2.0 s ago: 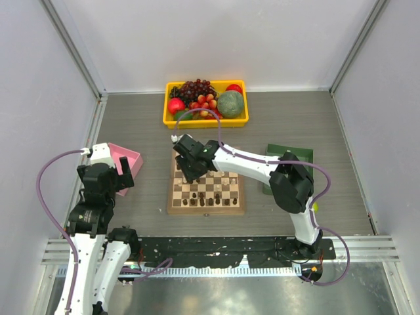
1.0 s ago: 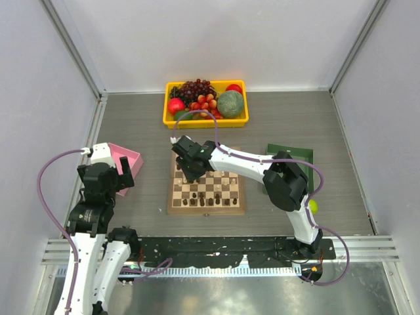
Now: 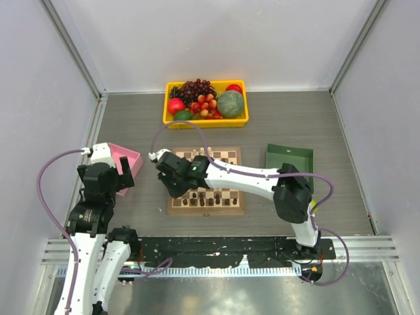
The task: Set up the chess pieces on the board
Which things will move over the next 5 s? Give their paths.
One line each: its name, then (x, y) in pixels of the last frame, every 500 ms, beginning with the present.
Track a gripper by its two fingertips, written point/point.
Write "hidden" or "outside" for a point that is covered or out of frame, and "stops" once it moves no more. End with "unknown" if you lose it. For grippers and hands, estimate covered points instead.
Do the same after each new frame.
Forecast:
black pawn: (231, 164) (231, 164) (231, 164) hidden hidden (231, 164) (231, 164) (231, 164) (233, 165) (237, 173) hidden
robot's right gripper: (173, 193)/(176, 191) (173, 201)/(176, 198) (174, 201)/(176, 198) (173, 203)/(179, 197) (183, 173)/(192, 167) (219, 165)/(228, 162) (224, 161)/(233, 159) (228, 164)/(234, 163) (231, 164)/(234, 164) (235, 173)/(238, 172) (230, 187)/(233, 186)

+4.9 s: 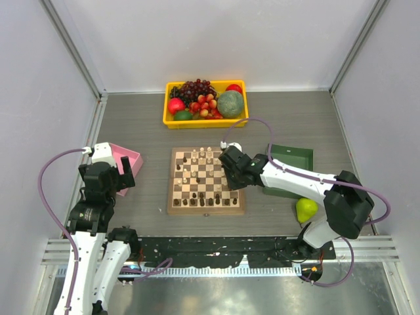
robot's right gripper: (230, 187)/(233, 186) (231, 193)/(234, 192) (232, 193)/(235, 193) (232, 194)/(236, 193) (229, 187)/(236, 185) (224, 167)/(232, 165) (220, 162)/(227, 161) (220, 161)/(227, 159) (221, 160)/(226, 159) (222, 158)/(225, 158) (227, 153)/(229, 152)

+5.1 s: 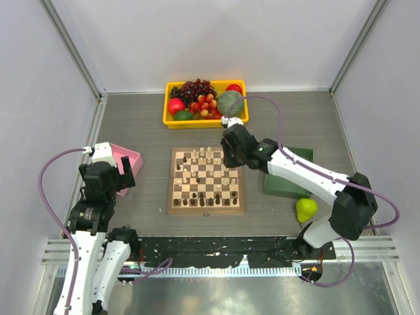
robot's right gripper: (225, 161)/(228, 161) (225, 186)/(228, 185) (223, 190)/(226, 189) (223, 191)/(226, 191) (223, 192)/(227, 191) (223, 191)/(228, 190) (216, 181)/(224, 178) (203, 177)/(211, 174) (197, 179)/(205, 175) (194, 180)/(202, 177) (193, 179)/(200, 176)

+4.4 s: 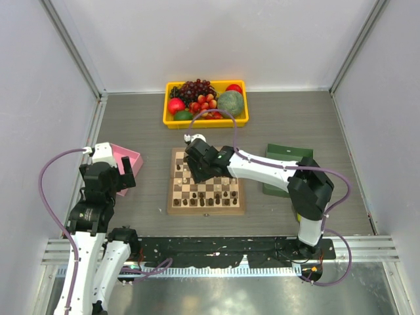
black pawn: (198, 180) (198, 180) (198, 180) (198, 180) hidden hidden hidden (209, 194) stops
robot's right gripper: (195, 179)/(203, 175) (194, 179)/(200, 176) (194, 179)/(200, 176) (196, 179)/(199, 177) (204, 181)/(206, 180) (208, 191)/(211, 190) (207, 192)/(210, 191) (208, 193)/(210, 191) (206, 192)/(211, 190) (202, 184)/(209, 181) (195, 177)/(208, 171)

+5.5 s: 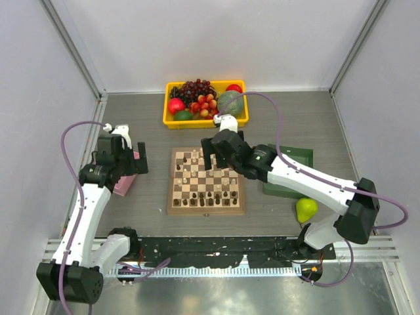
black pawn: (178, 167) (178, 167) (178, 167) (178, 167) (178, 167) (178, 166) (177, 165) (176, 163) (176, 164) (180, 181) (184, 187)
robot's left gripper: (122, 167)/(146, 165) (148, 155)/(168, 156) (164, 159)/(177, 160) (171, 161)/(180, 162) (174, 162)/(182, 162) (175, 163)/(182, 163) (176, 164)/(182, 165) (178, 165)/(180, 165) (175, 160)/(177, 160) (181, 181)/(182, 182) (184, 185)/(186, 185)
robot's right gripper: (206, 158)/(230, 153) (223, 157)/(247, 155) (222, 159)/(245, 156) (222, 159)/(245, 156) (222, 160)/(245, 157) (221, 161)/(244, 158) stops

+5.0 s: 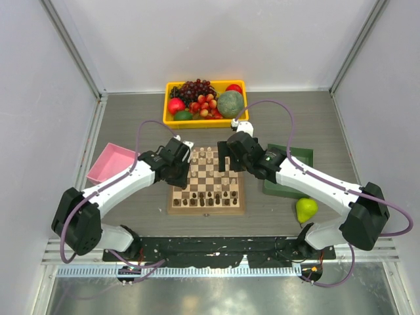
robot's left gripper: (184, 185)/(186, 185) (186, 186)/(187, 186) (186, 190)/(188, 190) (187, 191)/(188, 191) (186, 191)/(188, 192) (184, 191)/(189, 192) (182, 183)/(190, 186) (174, 157)/(186, 160) (178, 154)/(188, 156) stops

